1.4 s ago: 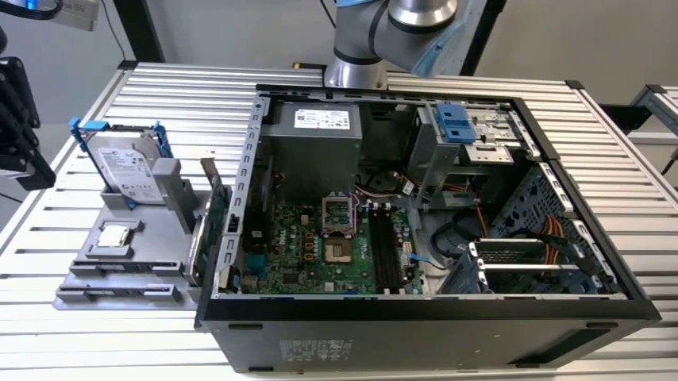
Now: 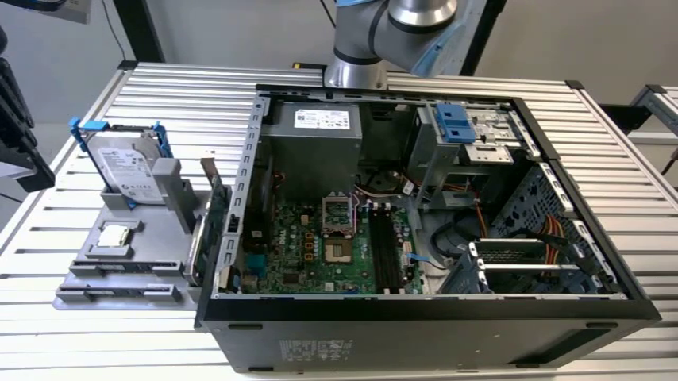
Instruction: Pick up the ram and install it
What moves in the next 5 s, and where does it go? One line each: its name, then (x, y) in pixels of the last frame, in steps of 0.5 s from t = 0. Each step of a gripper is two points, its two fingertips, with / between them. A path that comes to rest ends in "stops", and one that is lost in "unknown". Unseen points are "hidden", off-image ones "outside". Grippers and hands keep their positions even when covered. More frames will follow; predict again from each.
gripper: (43, 182)/(43, 182) (43, 182)/(43, 182) (43, 182)/(43, 182) (43, 182)/(43, 182) (44, 183)/(44, 183) (45, 184)/(45, 184) (47, 185)/(47, 185) (48, 186)/(48, 186) (49, 186)/(49, 186) (58, 144)/(23, 215) (58, 145)/(23, 215)

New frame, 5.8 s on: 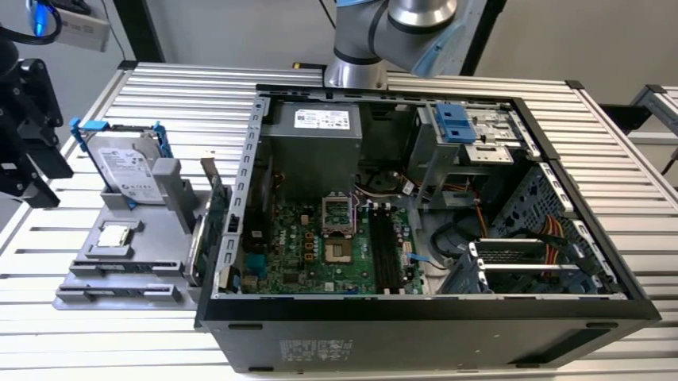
gripper: (65, 147)/(31, 217) (70, 148)/(36, 218) (70, 149)/(36, 218) (72, 150)/(38, 219) (74, 154)/(41, 222) (76, 157)/(43, 226) (79, 161)/(46, 229) (80, 164)/(47, 231) stops

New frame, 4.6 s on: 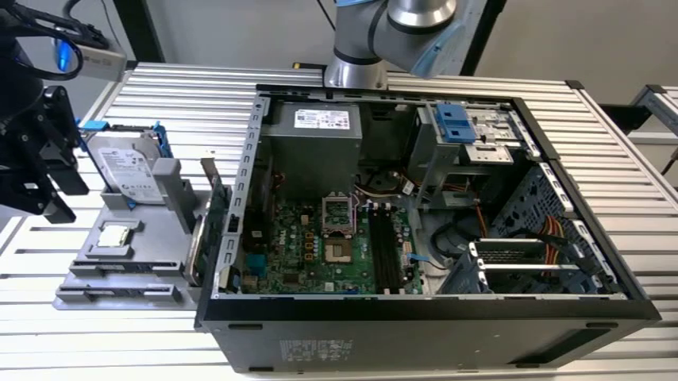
gripper: (81, 165)/(48, 233) (82, 167)/(49, 234) (83, 169)/(51, 236) (85, 171)/(53, 238) (86, 174)/(55, 241) (88, 177)/(57, 243) (89, 180)/(58, 245) (91, 182)/(60, 248) (92, 185)/(62, 250) (94, 187)/(63, 252) (95, 189)/(65, 254)

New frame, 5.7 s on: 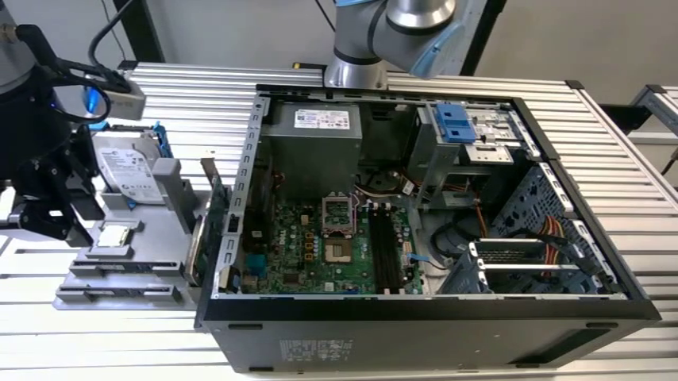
gripper: (97, 193)/(68, 256) (99, 195)/(70, 258) (100, 197)/(71, 260) (100, 198)/(72, 261) (100, 198)/(72, 261) (101, 199)/(73, 262) (102, 200)/(74, 263) (103, 202)/(76, 265) stops

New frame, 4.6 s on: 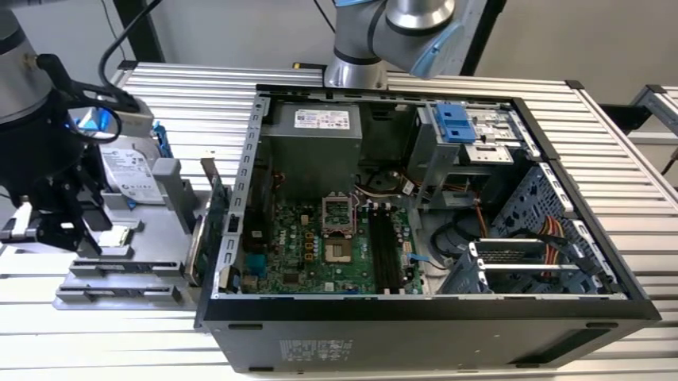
gripper: (105, 204)/(78, 267) (106, 205)/(79, 268) (107, 207)/(80, 269) (108, 208)/(81, 270) (109, 209)/(83, 271) (109, 210)/(84, 272) (111, 212)/(85, 273) (112, 214)/(87, 275) (113, 215)/(88, 276) (113, 217)/(88, 279) (112, 220)/(87, 283)

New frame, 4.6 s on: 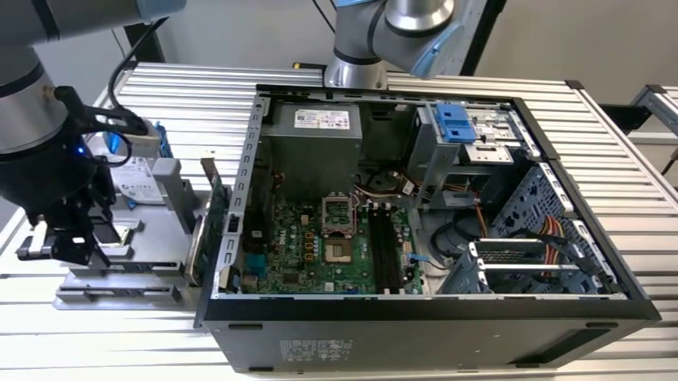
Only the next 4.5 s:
gripper: (113, 218)/(88, 279) (112, 220)/(87, 283) (112, 221)/(86, 283) (111, 222)/(86, 285) (111, 224)/(85, 288) (111, 226)/(85, 290) (111, 227)/(86, 291) (113, 230)/(89, 294) (115, 234)/(90, 298) (117, 237)/(92, 300)

